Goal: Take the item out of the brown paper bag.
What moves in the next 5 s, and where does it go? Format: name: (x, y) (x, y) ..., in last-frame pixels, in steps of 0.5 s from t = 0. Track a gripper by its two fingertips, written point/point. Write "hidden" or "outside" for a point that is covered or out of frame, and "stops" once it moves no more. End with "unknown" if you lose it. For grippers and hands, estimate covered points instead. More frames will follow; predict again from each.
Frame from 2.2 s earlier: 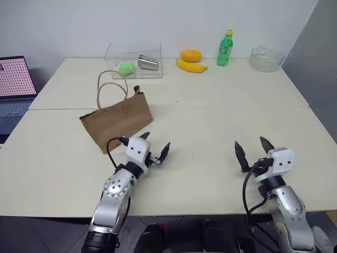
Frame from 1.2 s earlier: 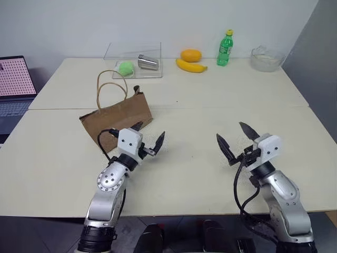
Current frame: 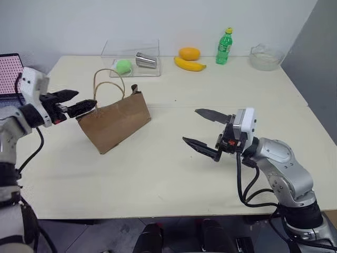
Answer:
brown paper bag: (115, 119) (114, 119) (111, 119) (114, 116) (133, 106) (152, 95) (161, 103) (162, 107) (160, 110) stops
left gripper: (79, 92)/(97, 102) (90, 82)/(108, 91) (98, 77)/(110, 84) (107, 75)/(109, 76) (130, 60)/(132, 62) (152, 45)/(155, 49) (170, 59)/(172, 62) (167, 66)/(170, 70) (153, 68)/(159, 80) (141, 79)/(152, 98) (140, 103)/(157, 121)
right gripper: (182, 137)/(194, 110) (179, 135)/(192, 108) (179, 136)/(192, 108) (182, 137)/(196, 110) (191, 142)/(206, 117) (200, 147)/(217, 123) (205, 146)/(226, 125) (206, 143)/(227, 124) (202, 145)/(222, 124) (196, 140)/(211, 119) (190, 121)/(196, 105)

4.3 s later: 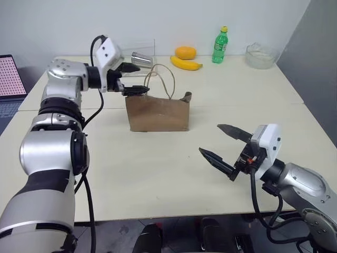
brown paper bag: (160, 111) (160, 111) (160, 111) (160, 113) (160, 138) (163, 141) (163, 141) (163, 141) (163, 139) (163, 135) (164, 134)
left gripper: (141, 69)/(150, 89) (140, 94)/(155, 112) (140, 118)/(161, 135) (140, 134)/(161, 152) (125, 162)/(145, 180) (123, 140)/(137, 166) (149, 147)/(151, 174) (167, 155)/(168, 172) (173, 148)/(174, 155) (175, 136)/(175, 138) (175, 130)/(176, 132)
right gripper: (199, 148)/(217, 125) (193, 129)/(202, 111) (187, 110)/(187, 96) (176, 105)/(177, 103) (172, 143)/(173, 141) (179, 148)/(182, 134) (194, 178)/(198, 162) (198, 181)/(203, 166) (186, 183)/(190, 168) (163, 183)/(167, 167) (159, 186)/(163, 170)

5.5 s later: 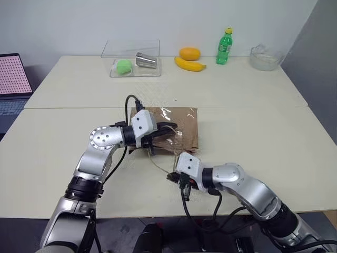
brown paper bag: (164, 132) (166, 127) (163, 124) (163, 124) (162, 128) (162, 127) (163, 129) (161, 130) (159, 129) (159, 128) (158, 124)
red ketchup bottle: hidden (164, 129) (163, 126) (163, 126) (161, 128) (162, 128) (162, 129) (161, 129) (161, 128) (158, 130) (175, 118)
left gripper: (177, 124)/(177, 126) (179, 80)/(180, 82) (178, 64)/(179, 67) (183, 69)/(184, 72) (184, 79)/(185, 82) (176, 69)/(177, 72) (176, 67)/(177, 70) (176, 66)/(177, 69) (175, 67)/(176, 69) (170, 65)/(171, 68) (168, 62)/(169, 65)
right gripper: (166, 178)/(167, 176) (171, 178)/(171, 176) (172, 172)/(175, 163) (178, 164)/(185, 143) (198, 178)/(202, 153) (158, 148)/(165, 132) (157, 143)/(161, 126) (154, 140)/(157, 122) (155, 137)/(157, 120) (155, 139)/(157, 121) (173, 131)/(176, 109)

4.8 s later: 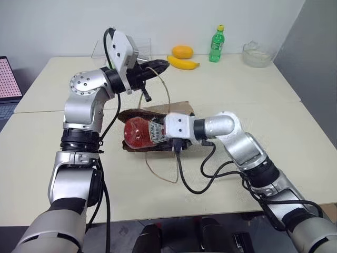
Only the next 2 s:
brown paper bag: (157, 127) (159, 120) (158, 116) stops
red ketchup bottle: (153, 132) (208, 98) (242, 97) (245, 126) (246, 125)
left gripper: (168, 62)/(170, 64) (167, 63)/(168, 65) (167, 64)/(168, 66) (169, 64)/(170, 66) (162, 64)/(166, 70)
right gripper: (153, 144)/(154, 121) (202, 112)/(208, 90) (236, 112)/(242, 90) (232, 139)/(238, 115) (199, 140)/(212, 116)

